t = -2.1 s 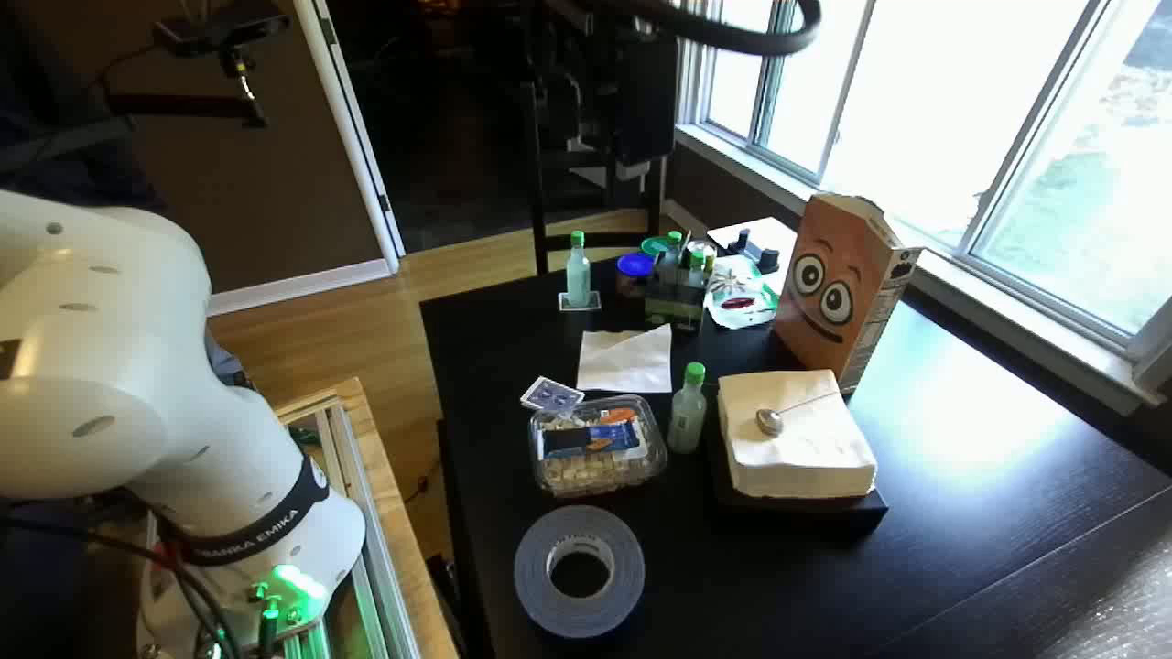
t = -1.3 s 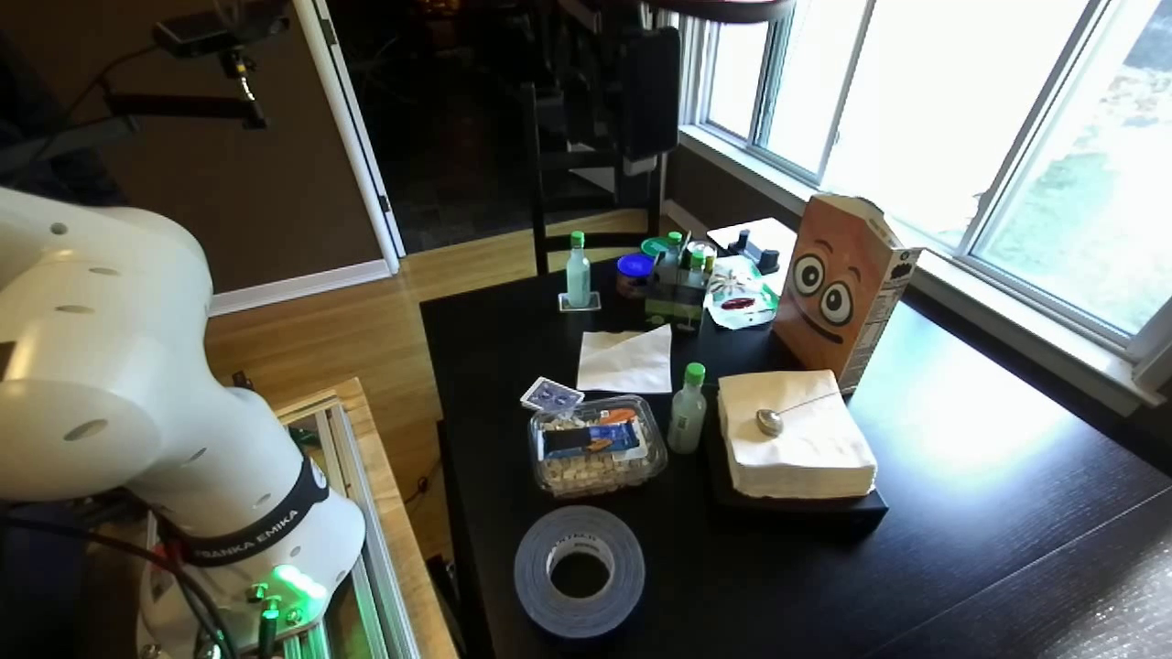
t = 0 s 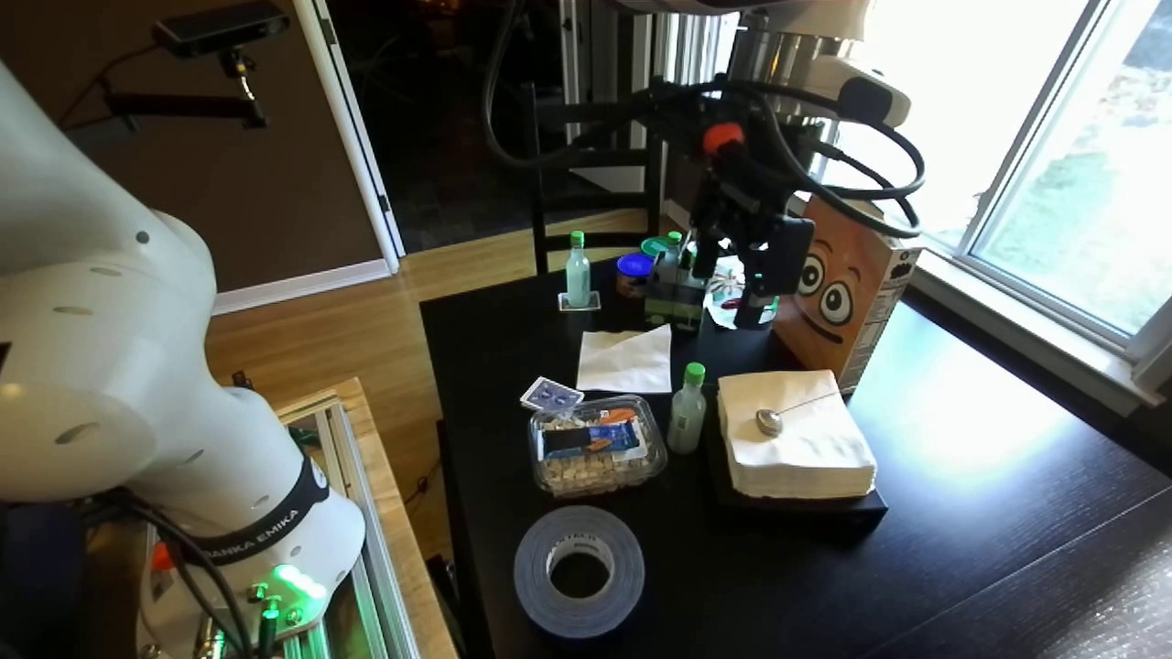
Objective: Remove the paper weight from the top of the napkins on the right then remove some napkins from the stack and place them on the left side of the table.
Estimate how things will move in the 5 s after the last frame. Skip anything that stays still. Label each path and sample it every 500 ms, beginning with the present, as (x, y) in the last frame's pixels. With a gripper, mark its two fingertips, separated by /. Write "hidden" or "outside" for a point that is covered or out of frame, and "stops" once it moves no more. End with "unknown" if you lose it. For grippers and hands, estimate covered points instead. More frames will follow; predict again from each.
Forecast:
metal ball paperweight on thin rod: (775, 421) (775, 421) (775, 421) (775, 421) (775, 421) (775, 421) (773, 420) (767, 403) (760, 383) (752, 369) (745, 356)
gripper: (747, 326)/(707, 282) (777, 360)/(744, 310) (762, 431)/(735, 383) (763, 438)/(736, 390) (774, 441)/(747, 394) (779, 444)/(752, 397) (774, 443)/(755, 408) (771, 435)/(758, 411) (759, 384)/(745, 363) (756, 359)/(742, 340) (746, 377)/(733, 359)

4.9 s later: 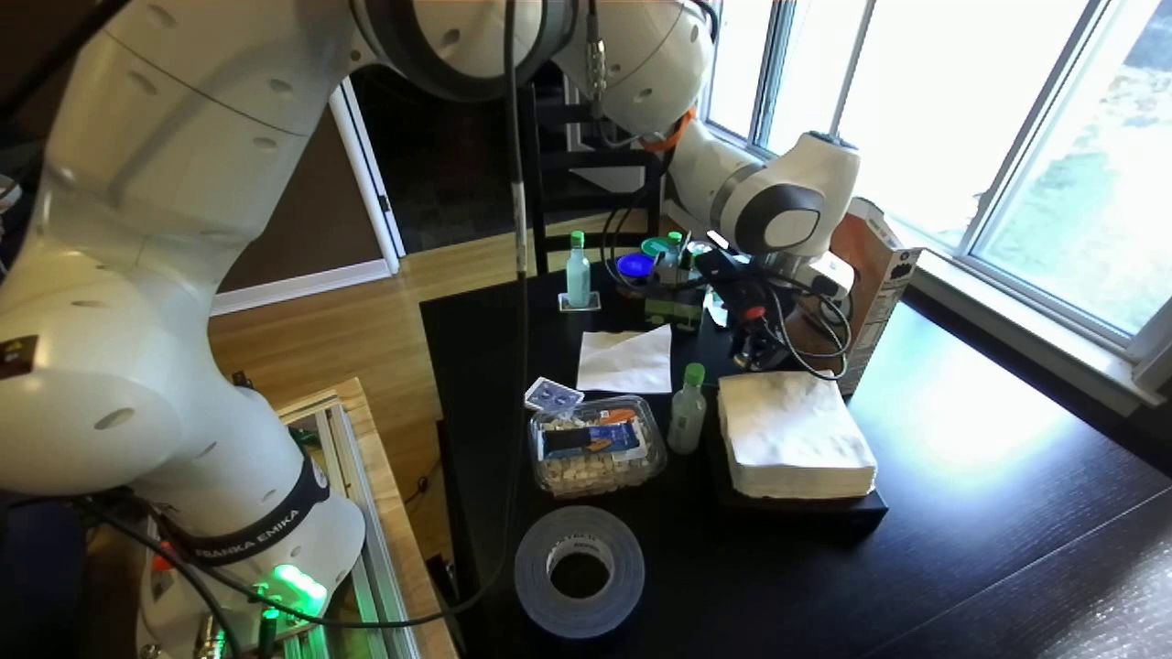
gripper: (748, 377)/(735, 359) (743, 366)/(730, 348) (739, 379)/(726, 362) (747, 383)/(725, 353) (747, 367)/(719, 331) (751, 357)/(728, 319) (756, 372)/(733, 332) (769, 381)/(748, 341) (777, 392)/(764, 362) (779, 394)/(770, 370) (775, 385)/(774, 383)

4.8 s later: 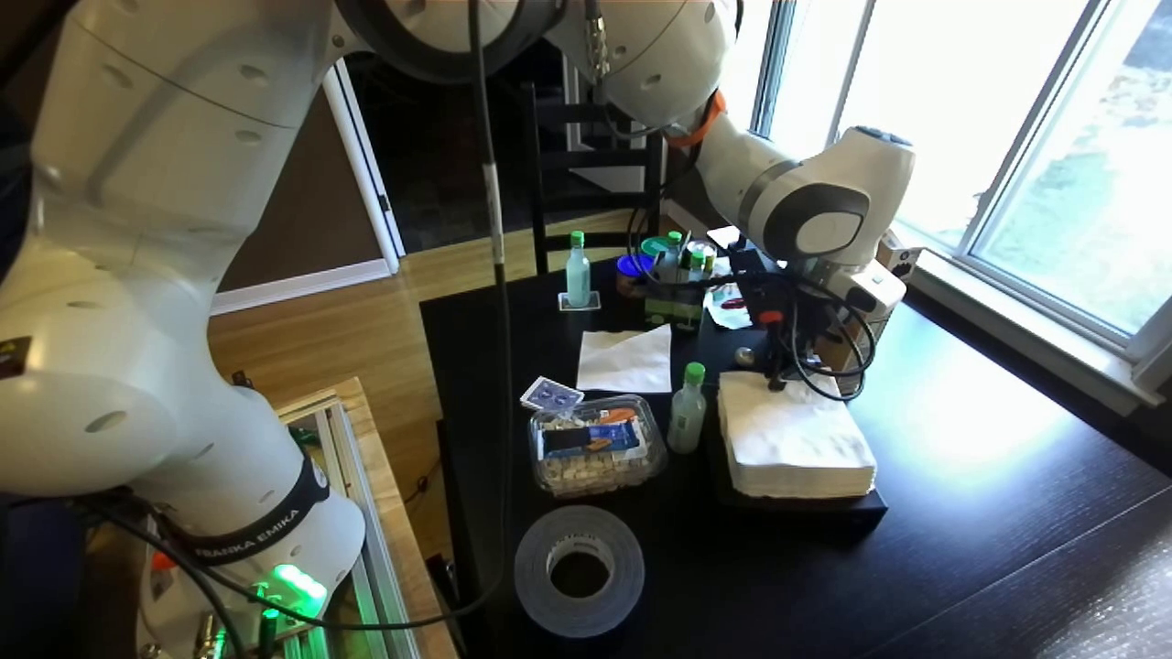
white paper napkin: (793, 419) (793, 419) (793, 419) (793, 419) (793, 419) (793, 419) (793, 419) (793, 418) (793, 417) (790, 413) (777, 390)
gripper: (777, 390)/(772, 378) (775, 383)/(774, 382) (775, 351)/(774, 351) (766, 357)/(758, 343) (774, 388)/(758, 354) (782, 397)/(768, 359) (784, 399)/(772, 363) (785, 398)/(777, 373) (784, 394)/(779, 377) (785, 391)/(781, 377) (784, 383)/(784, 382)

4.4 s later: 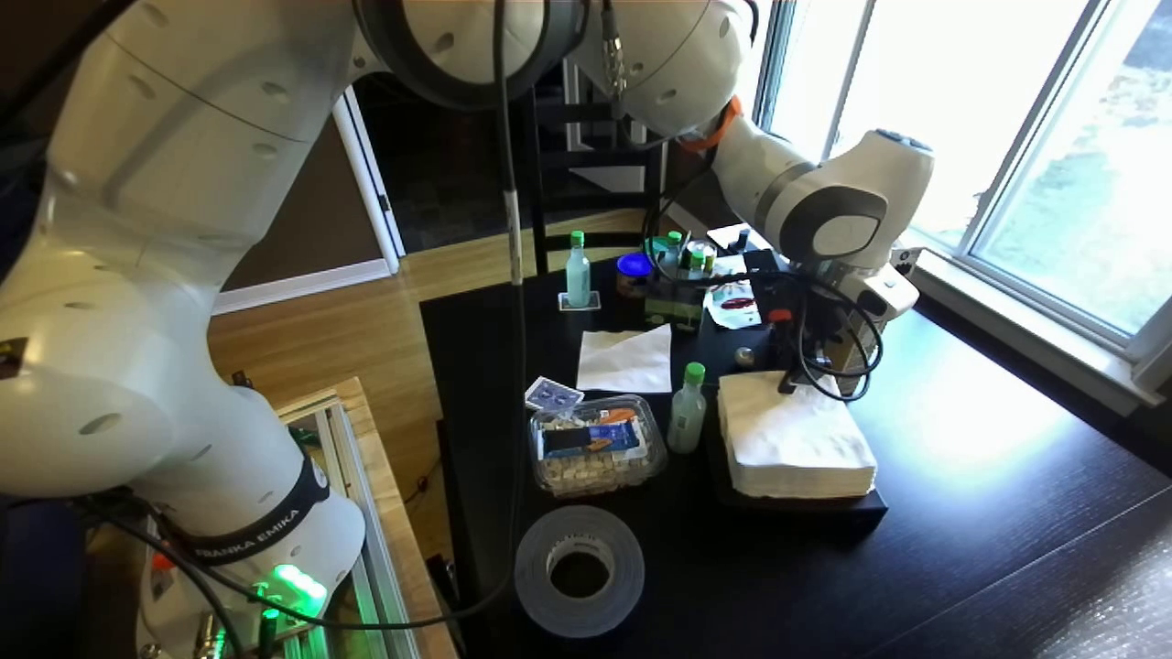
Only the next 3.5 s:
white paper napkin: (793, 417) (780, 395) (767, 372) (751, 351) (689, 353) (661, 360) (646, 351) (626, 357)
gripper: (786, 393)/(780, 375) (784, 385)/(783, 383) (784, 351)/(783, 350) (739, 307)/(738, 306) (673, 324)/(672, 322) (647, 329)/(645, 328) (633, 318)/(631, 317) (617, 325)/(601, 313)

